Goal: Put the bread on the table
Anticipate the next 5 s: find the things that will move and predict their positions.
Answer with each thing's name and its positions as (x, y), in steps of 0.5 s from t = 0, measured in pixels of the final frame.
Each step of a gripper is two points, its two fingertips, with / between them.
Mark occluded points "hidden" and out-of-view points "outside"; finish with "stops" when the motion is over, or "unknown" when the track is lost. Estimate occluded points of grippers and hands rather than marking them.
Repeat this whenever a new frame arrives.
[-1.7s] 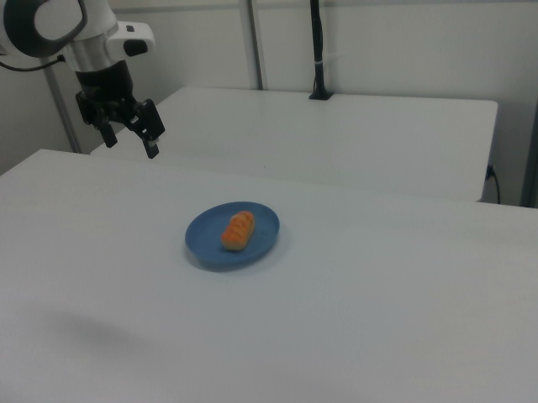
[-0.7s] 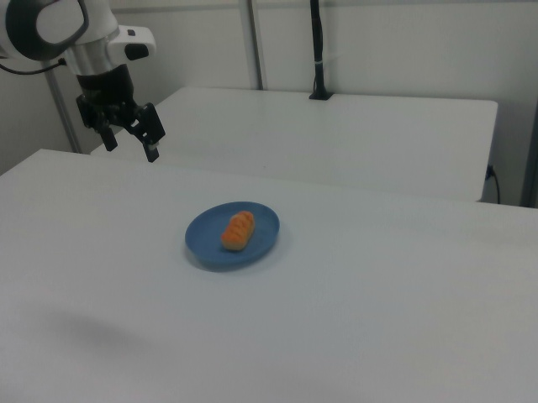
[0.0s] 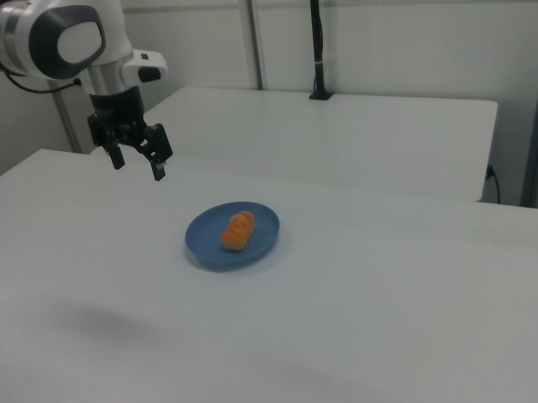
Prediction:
golden bread roll: (238, 231) (238, 231) (238, 231) (238, 231) (238, 231) (238, 231) (237, 225) (235, 215) (233, 205) (224, 199) (212, 195)
gripper: (160, 178)/(123, 168) (191, 180)/(155, 172) (222, 174)/(186, 167) (241, 197)/(208, 189) (250, 213)/(220, 206) (251, 226)/(221, 221) (250, 234)/(227, 232) (245, 232)/(231, 231) (242, 213)/(229, 211) (228, 186)/(214, 184) (216, 189)/(200, 188)

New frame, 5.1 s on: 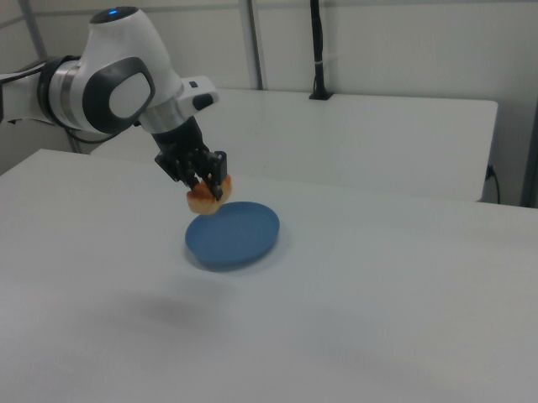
golden bread roll: (209, 194) (257, 250) (306, 306) (352, 360) (354, 364) (356, 368) stops
gripper: (219, 197)/(202, 195) (280, 242)/(256, 242) (335, 317)/(307, 316) (370, 368)/(343, 366) (380, 385)/(354, 383) (374, 381)/(348, 377) (380, 360)/(331, 349) (345, 270)/(307, 248) (259, 195)/(233, 167) (188, 168)/(162, 145) (133, 160)/(106, 141)

